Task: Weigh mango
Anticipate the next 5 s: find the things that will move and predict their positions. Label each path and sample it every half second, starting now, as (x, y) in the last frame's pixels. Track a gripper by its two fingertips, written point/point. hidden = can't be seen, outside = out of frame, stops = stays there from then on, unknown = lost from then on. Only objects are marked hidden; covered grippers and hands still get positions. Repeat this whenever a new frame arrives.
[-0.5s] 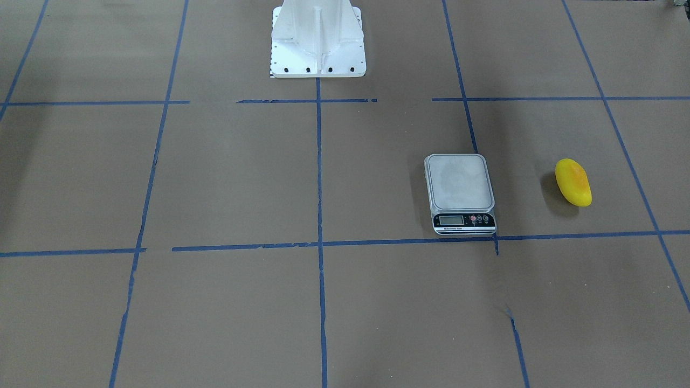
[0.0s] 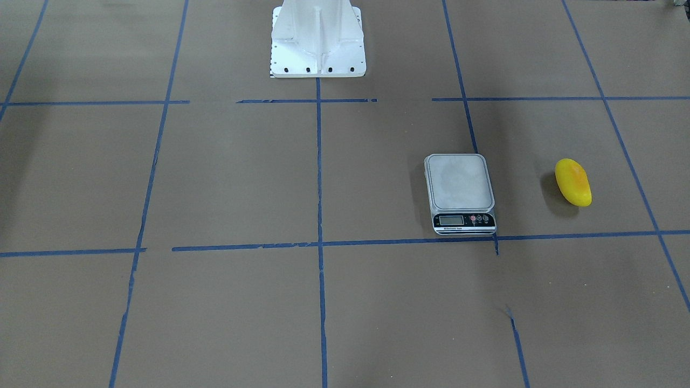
yellow mango: (574, 182) (574, 182) (574, 182) (574, 182) (574, 182) (561, 181) (533, 180) (504, 179) (485, 178) (476, 178) (468, 179)
black robot gripper: outside outside outside outside outside (547, 176)/(573, 169) (518, 179)/(543, 170) (489, 182)/(514, 172) (469, 183)/(494, 173) (459, 184)/(487, 174) (449, 184)/(479, 174)

